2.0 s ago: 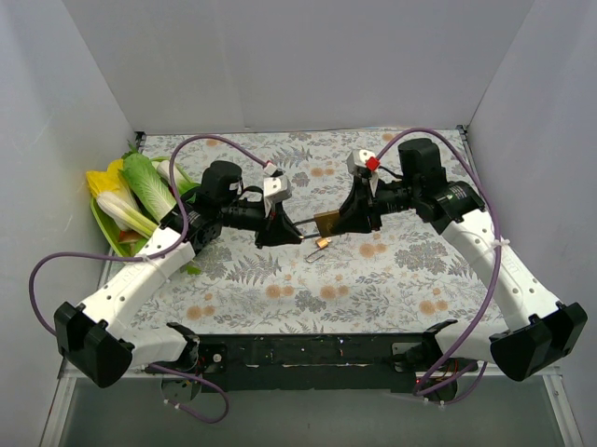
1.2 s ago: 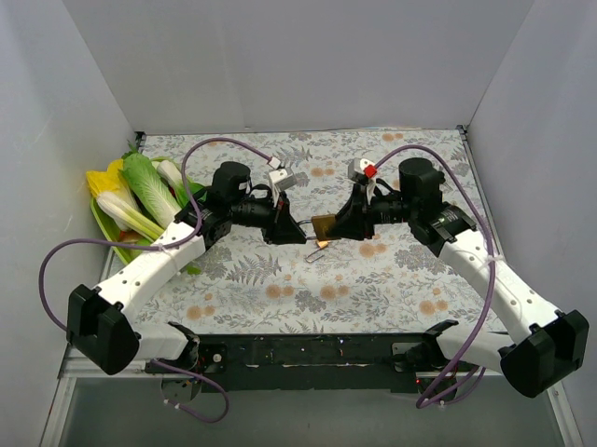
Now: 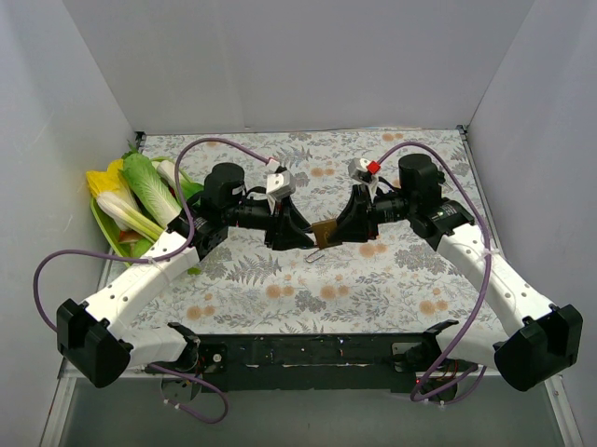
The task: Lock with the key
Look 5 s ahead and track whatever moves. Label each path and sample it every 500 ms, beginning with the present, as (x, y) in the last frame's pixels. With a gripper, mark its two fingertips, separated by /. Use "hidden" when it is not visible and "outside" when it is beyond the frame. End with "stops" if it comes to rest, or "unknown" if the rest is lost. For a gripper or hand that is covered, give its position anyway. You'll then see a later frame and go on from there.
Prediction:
large brass padlock: (319, 235) (319, 235) (316, 236) (314, 238) (312, 237) (310, 237) (308, 236) (306, 236) (306, 237) (306, 238) (309, 243)
robot's left gripper: (314, 231)/(315, 242) (316, 234)/(316, 236) (309, 234)/(309, 236) (308, 238)/(308, 240) (307, 236)/(308, 238) (300, 233)/(300, 235) (300, 235)/(300, 237) (300, 237)/(301, 239) (300, 238)/(301, 240) (300, 238)/(300, 240) (304, 246)/(304, 248)
robot's right gripper: (326, 236)/(325, 232) (325, 236)/(325, 232) (340, 227)/(339, 210) (337, 236)/(336, 228) (338, 232)/(338, 232) (390, 216)/(390, 216) (468, 241)/(468, 241) (467, 254)/(467, 254) (463, 246)/(463, 246) (455, 251)/(471, 252) (415, 219)/(435, 196)

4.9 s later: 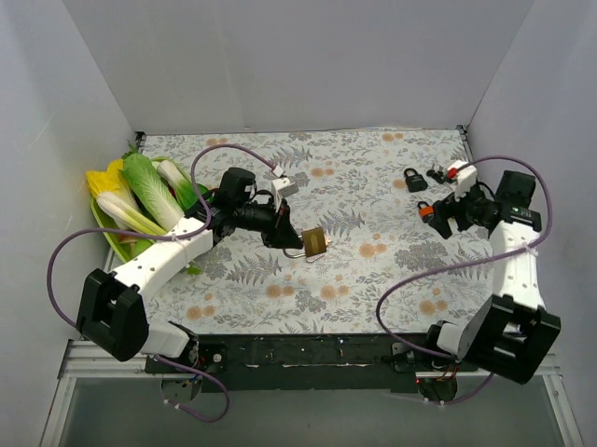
large brass padlock: (309, 243) (313, 246) (316, 249) (327, 247) (384, 230) (440, 253) (440, 251) (438, 254) stops
robot's left gripper: (303, 244)/(304, 245) (309, 249)/(310, 250) (313, 251)/(314, 251) (314, 251)/(316, 252) (291, 218)/(307, 225) (285, 209)/(304, 217) (285, 213)/(303, 223) (281, 220)/(301, 228) (284, 233)/(304, 246) (303, 246)/(316, 259) (313, 239)/(324, 251)
robot's right gripper: (430, 222)/(452, 203) (345, 254)/(345, 217) (322, 269)/(315, 234) (320, 262)/(316, 236) (379, 246)/(390, 226) (427, 262)/(448, 259) (429, 252)/(451, 252) (425, 257)/(449, 258) (424, 242)/(451, 241) (421, 217)/(448, 209) (419, 216)/(444, 203)

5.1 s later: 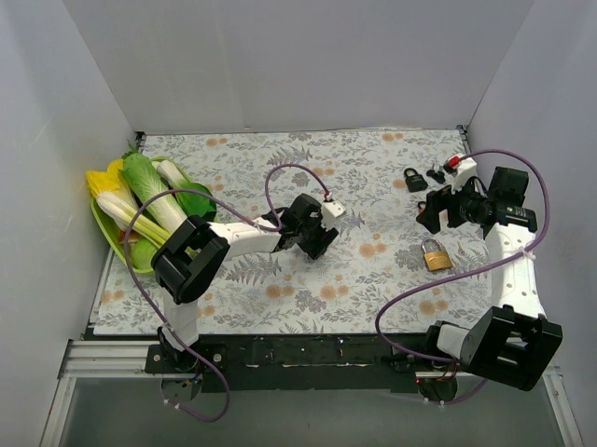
small long-shackle brass padlock: hidden hidden (326, 257) (329, 263) (331, 268) (331, 267) (329, 260) (326, 254) stops
robot's left gripper: (314, 239)/(324, 250) (314, 240)/(323, 250) (320, 248)/(325, 255) (339, 260)/(341, 265) (338, 265)/(339, 268) (339, 264)/(340, 267) (323, 245)/(327, 249) (302, 244)/(304, 255) (314, 256)/(315, 259) stops
robot's right gripper: (418, 217)/(442, 203) (413, 226)/(434, 208) (405, 231)/(422, 208) (366, 258)/(367, 225) (349, 271)/(345, 249) (342, 268)/(340, 259) (341, 265)/(340, 261) (338, 252)/(338, 249) (334, 256)/(334, 253) stops

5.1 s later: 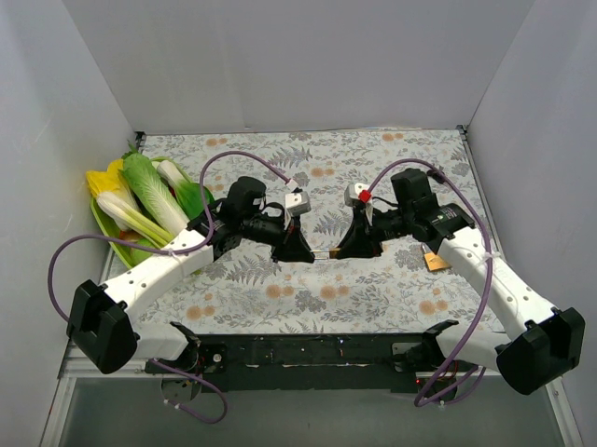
small silver key: hidden hidden hidden hidden hidden (335, 249) (337, 250) hidden (364, 245) hidden hidden
robot's right gripper: (335, 254)/(335, 251) (334, 252)/(334, 249) (333, 255)/(333, 253) (329, 258)/(329, 256) (330, 257)/(330, 252) (348, 245)/(348, 232) (337, 257)/(337, 246) (337, 250)/(337, 250) (394, 249)/(394, 249) (409, 259)/(409, 259) (396, 262)/(408, 256)

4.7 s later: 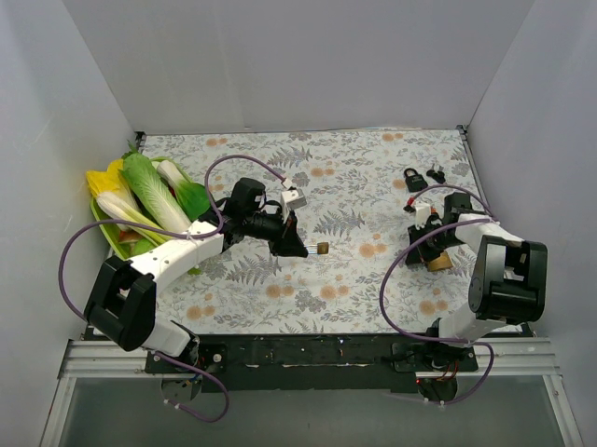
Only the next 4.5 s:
small long-shackle brass padlock: (317, 249) (318, 249) (326, 258) (328, 259) (329, 259) hidden hidden hidden (382, 261) (382, 261)
robot's left gripper: (308, 253)/(308, 254) (309, 253)/(309, 254) (319, 262)/(319, 263) (321, 261)/(322, 262) (321, 261)/(322, 261) (299, 240)/(316, 241) (280, 218)/(300, 218) (278, 221)/(298, 220) (273, 228)/(295, 226) (249, 195)/(274, 195)
robot's right gripper: (407, 261)/(407, 261) (396, 260)/(413, 249) (345, 259)/(349, 228) (333, 270)/(333, 242) (332, 258)/(332, 253) (350, 249)/(353, 241) (375, 250)/(383, 247) (383, 269)/(392, 269) (369, 264)/(395, 264) (378, 210)/(407, 204)

